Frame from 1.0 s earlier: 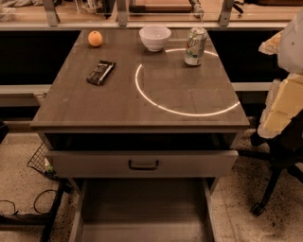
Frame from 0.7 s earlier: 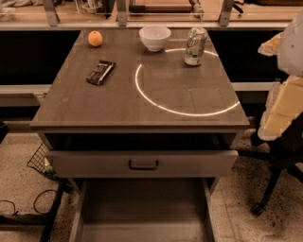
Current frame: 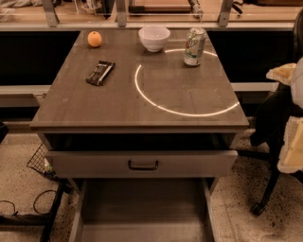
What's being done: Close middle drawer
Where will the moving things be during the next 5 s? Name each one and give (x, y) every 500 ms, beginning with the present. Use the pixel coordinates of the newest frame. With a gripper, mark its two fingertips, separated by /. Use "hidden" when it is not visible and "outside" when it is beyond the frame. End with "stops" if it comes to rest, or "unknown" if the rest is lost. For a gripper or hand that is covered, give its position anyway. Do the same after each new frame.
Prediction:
robot gripper: (267, 75)/(282, 169) (264, 114)/(282, 202) (252, 169)/(261, 218) (254, 183)/(258, 203) (249, 190)/(252, 200) (217, 202)/(219, 214) (194, 225)/(195, 239) outside outside outside outside

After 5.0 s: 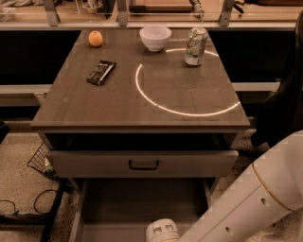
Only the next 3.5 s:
grey drawer with black handle: (143, 213) (144, 211) (144, 209) (144, 201) (144, 195) (145, 190) (145, 187) (145, 184)
robot gripper: outside outside outside (155, 230)/(159, 236) (153, 216)/(158, 222) (150, 206)/(154, 213) (147, 200)/(152, 207) (144, 196)/(149, 203)

